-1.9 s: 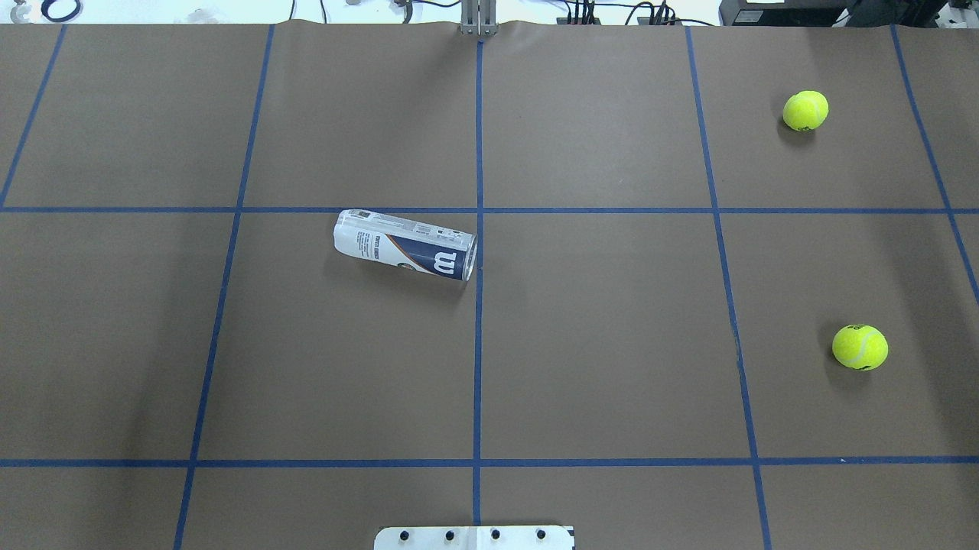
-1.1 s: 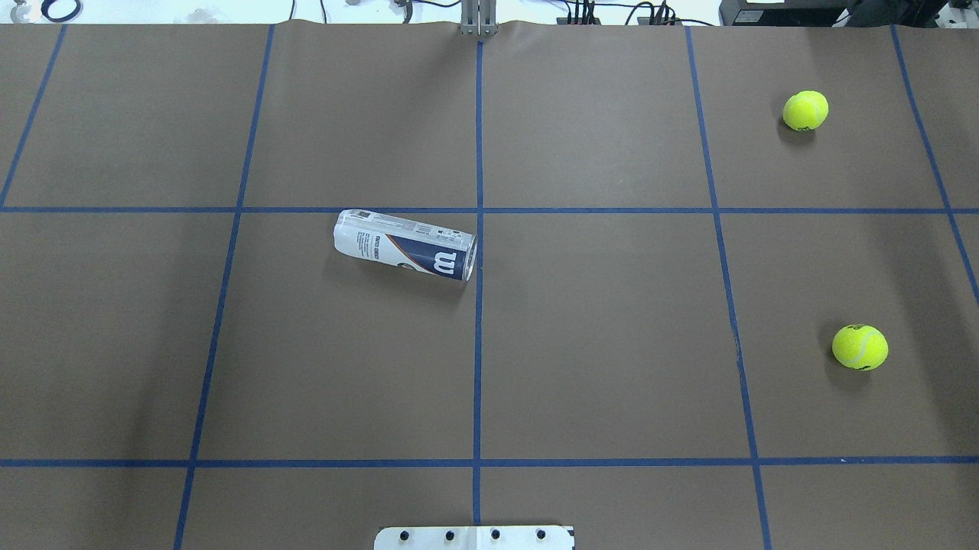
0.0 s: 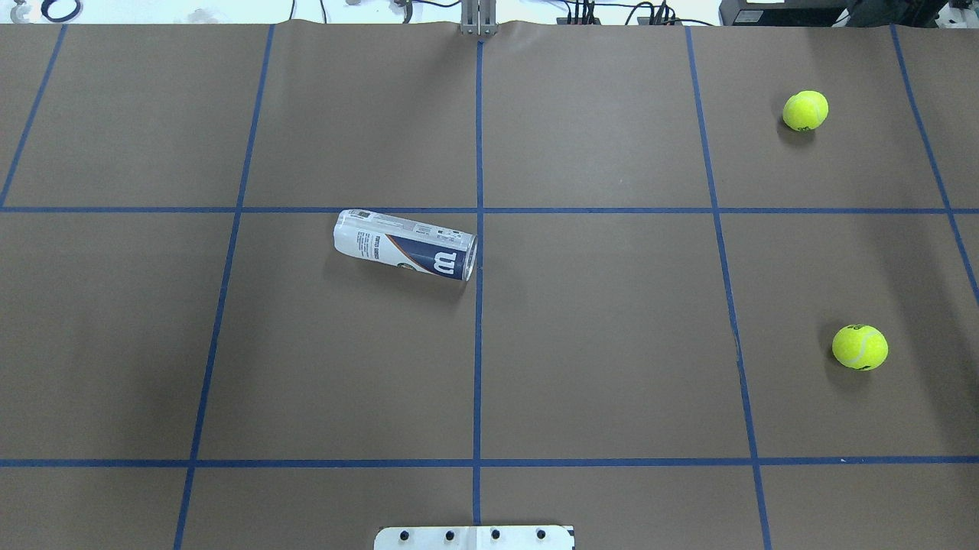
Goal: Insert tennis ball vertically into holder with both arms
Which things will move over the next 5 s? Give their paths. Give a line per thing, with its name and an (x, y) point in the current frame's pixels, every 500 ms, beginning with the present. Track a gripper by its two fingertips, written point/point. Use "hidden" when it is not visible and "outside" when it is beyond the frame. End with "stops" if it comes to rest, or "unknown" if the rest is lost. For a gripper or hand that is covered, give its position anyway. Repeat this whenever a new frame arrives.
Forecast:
robot's left gripper: outside outside (8, 53)/(48, 95) (178, 54)/(204, 104) (335, 134)/(349, 191) (396, 182)/(398, 243) (429, 195)/(429, 255) (444, 204)/(443, 259) (450, 214)/(448, 268) (455, 217)/(453, 271) (457, 230)/(455, 282)

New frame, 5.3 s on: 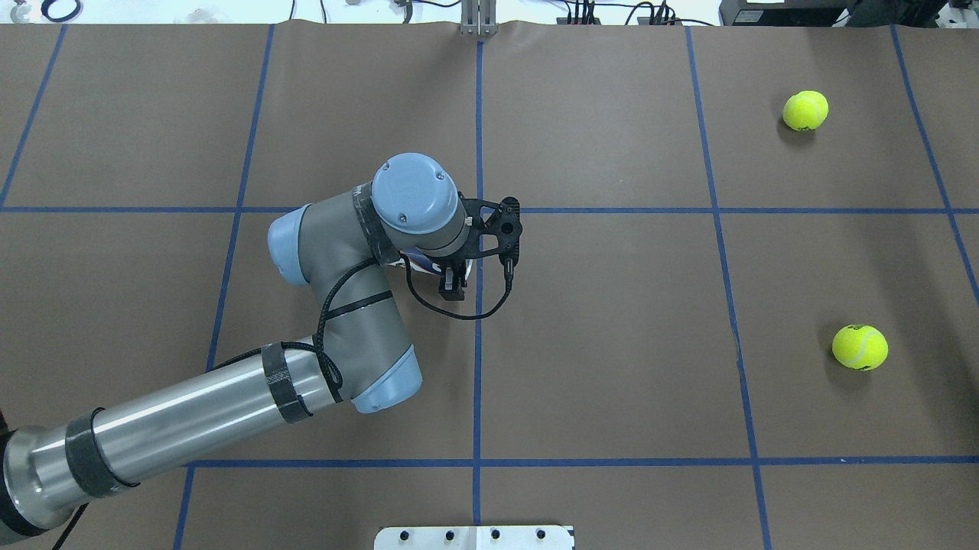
white and blue tennis ball can: (405, 246) (405, 246) (405, 246) (412, 240) (445, 210) (491, 191) (506, 192) (502, 200) (497, 209) (493, 215) (489, 219)
robot's left gripper: (460, 232)/(458, 284) (462, 232)/(459, 283) (462, 234)/(459, 282) (464, 232)/(462, 274) (496, 195)/(496, 241) (538, 157)/(557, 204) (543, 112)/(578, 152) (509, 100)/(544, 131) (494, 147)/(525, 175) (483, 170)/(513, 197) (481, 172)/(511, 199)

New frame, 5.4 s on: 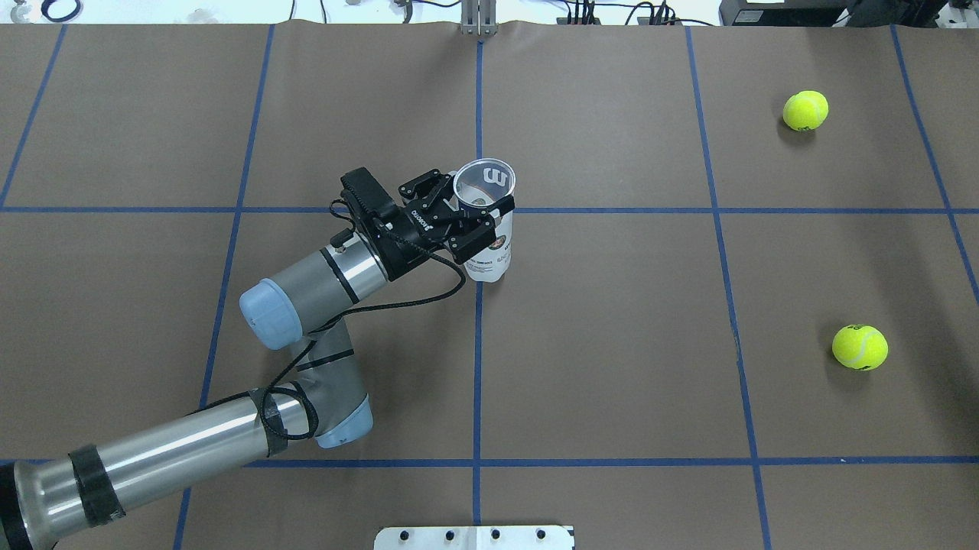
robot's left gripper: (480, 172)/(511, 200) (478, 169)/(513, 202) (476, 168)/(514, 208) (477, 169)/(515, 213) (485, 186)/(522, 233) (487, 193)/(524, 241) stops
robot's right gripper: outside outside outside outside outside outside outside (935, 237)/outside (858, 306)/(916, 308) (847, 343)/(905, 343) (837, 341)/(894, 339)

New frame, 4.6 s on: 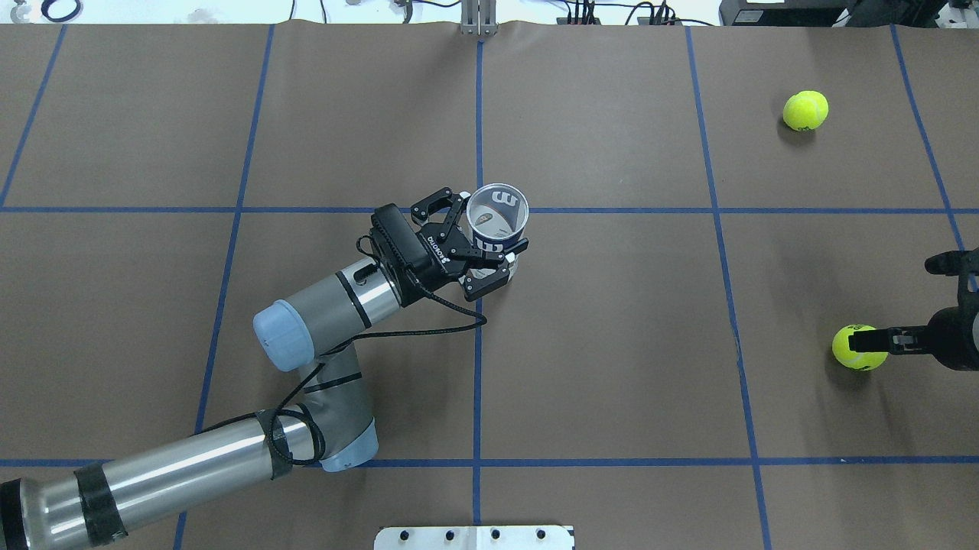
yellow tennis ball: (860, 347) (860, 347) (860, 348) (818, 303) (759, 241) (638, 207) (527, 180) (497, 179) (499, 199) (500, 212) (497, 244)
robot's right gripper: (847, 343)/(905, 343) (835, 341)/(891, 339) (832, 351)/(881, 347) (822, 333)/(861, 332) (735, 245)/(778, 249) (605, 203)/(655, 213) (485, 170)/(538, 187) (469, 171)/(520, 188) (473, 194)/(523, 208) (475, 200)/(526, 213) (472, 192)/(543, 209)

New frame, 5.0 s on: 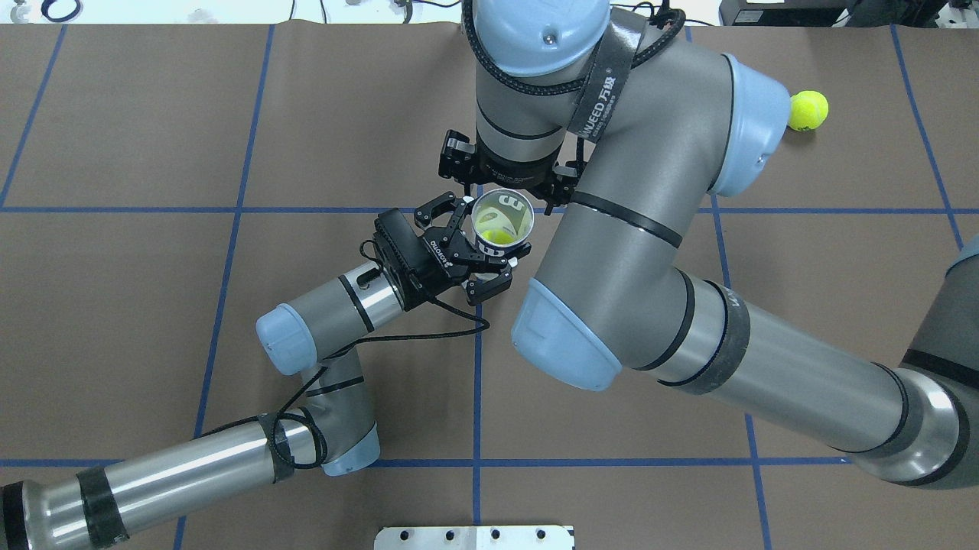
robot's right gripper: (472, 192)/(543, 209) (475, 191)/(548, 205) (509, 170)/(583, 177) (539, 151)/(613, 155) (603, 123)/(677, 120) (723, 85)/(790, 75) (786, 71)/(841, 59) (800, 89)/(847, 77) (793, 100)/(839, 89) (779, 115)/(826, 103) (778, 122)/(818, 111)

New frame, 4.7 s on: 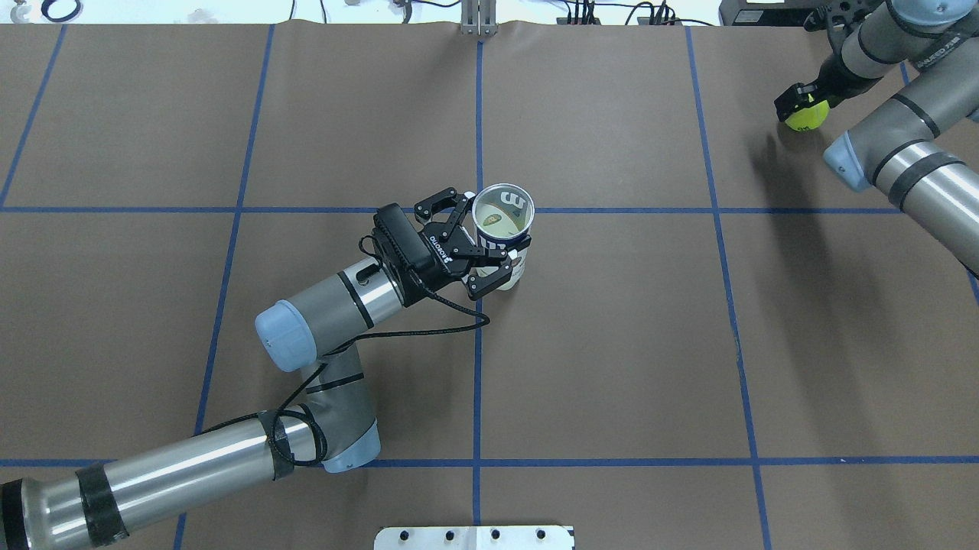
yellow tennis ball: (805, 110) (789, 95) (773, 81) (758, 66) (678, 127) (596, 192) (551, 218) (520, 226) (511, 216) stops
robot's right gripper: (777, 120)/(824, 107) (780, 120)/(814, 110) (762, 96)/(796, 90) (731, 72)/(770, 73) (655, 107)/(699, 117) (560, 194)/(609, 207) (507, 230)/(559, 243) (486, 218)/(538, 231) (484, 212)/(534, 223) (475, 208)/(544, 222) (473, 206)/(545, 221)

